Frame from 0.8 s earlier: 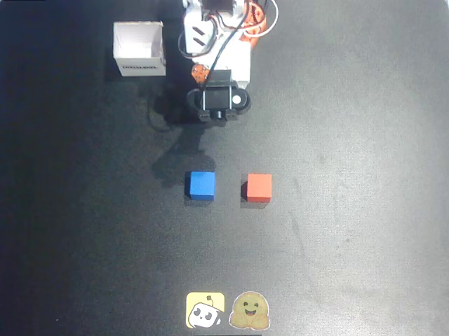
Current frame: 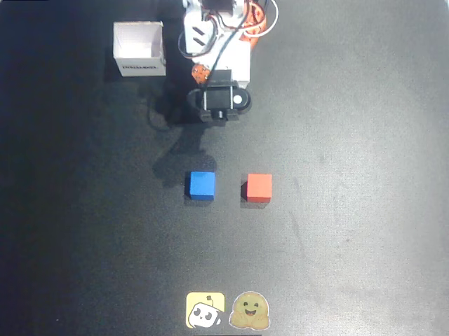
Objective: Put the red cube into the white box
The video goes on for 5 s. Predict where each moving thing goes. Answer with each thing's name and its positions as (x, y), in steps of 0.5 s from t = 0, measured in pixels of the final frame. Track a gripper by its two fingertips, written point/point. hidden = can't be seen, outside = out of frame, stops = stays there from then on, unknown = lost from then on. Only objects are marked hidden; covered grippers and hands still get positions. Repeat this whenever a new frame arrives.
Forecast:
red cube: (259, 188) (259, 188) (259, 188) (259, 188) (260, 188) (250, 175) (188, 114) (125, 53) (115, 26) (139, 22) (137, 28)
orange and white gripper: (221, 112)/(227, 112) (227, 107)/(233, 107) (240, 146)/(264, 143) (236, 169)/(271, 167) (237, 188)/(276, 186) (239, 178)/(262, 177) (182, 114)/(194, 120) (125, 51)/(127, 62) (117, 23)/(115, 36) (140, 20)/(140, 32) (138, 25)/(136, 38)

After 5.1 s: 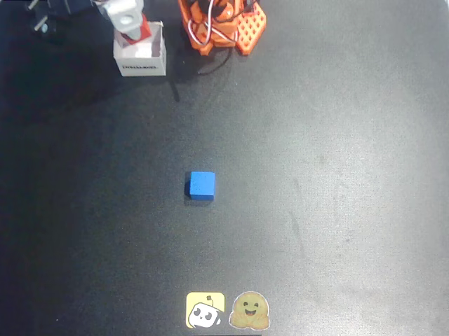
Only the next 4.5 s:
red cube: (136, 29) (140, 36) (147, 50) hidden (147, 50) stops
orange and white gripper: (138, 26)/(135, 39) (138, 28)/(137, 44) (133, 21)/(132, 45) (162, 96)/(168, 98) (210, 108)/(215, 109) (221, 122)/(227, 123) (232, 136)/(238, 137) (234, 124)/(240, 125) (232, 112)/(239, 112) (232, 112)/(239, 112)

